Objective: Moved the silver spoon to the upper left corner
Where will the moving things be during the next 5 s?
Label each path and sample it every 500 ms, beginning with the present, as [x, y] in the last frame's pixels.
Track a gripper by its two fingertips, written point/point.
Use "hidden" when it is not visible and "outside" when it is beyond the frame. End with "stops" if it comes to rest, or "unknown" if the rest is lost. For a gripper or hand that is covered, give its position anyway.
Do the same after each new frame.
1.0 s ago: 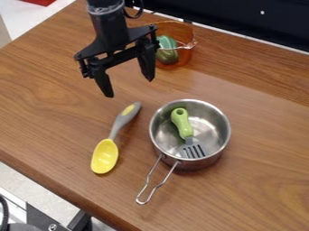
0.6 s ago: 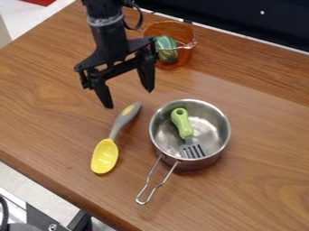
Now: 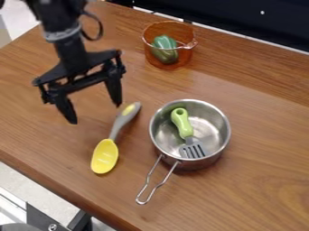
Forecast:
gray-handled yellow spoon: [113, 139] [113, 139] [113, 139] [113, 139] [113, 139] [105, 128] [97, 118] [88, 106] [72, 89] [57, 72] [68, 67]
black robot gripper: [74, 123]/[118, 106] [78, 135]/[124, 128] [83, 140]/[128, 134] [87, 143]/[132, 139] [91, 145]/[136, 141] [89, 138]/[123, 134] [87, 130]/[109, 126] [83, 121]/[96, 116] [70, 103]/[80, 97] [57, 86]/[64, 79] [69, 80]/[75, 72]

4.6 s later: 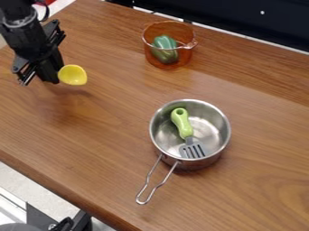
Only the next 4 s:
gray-handled yellow spoon: [54, 69] [72, 66] [86, 66] [94, 70] stops
black robot gripper: [54, 83]/[61, 75] [73, 79]/[79, 71] [86, 80]/[93, 69] [90, 86]/[102, 68] [88, 87]/[108, 63] [84, 83]/[106, 58] [91, 83]/[119, 59] [120, 93]/[157, 75] [149, 104]/[194, 92]

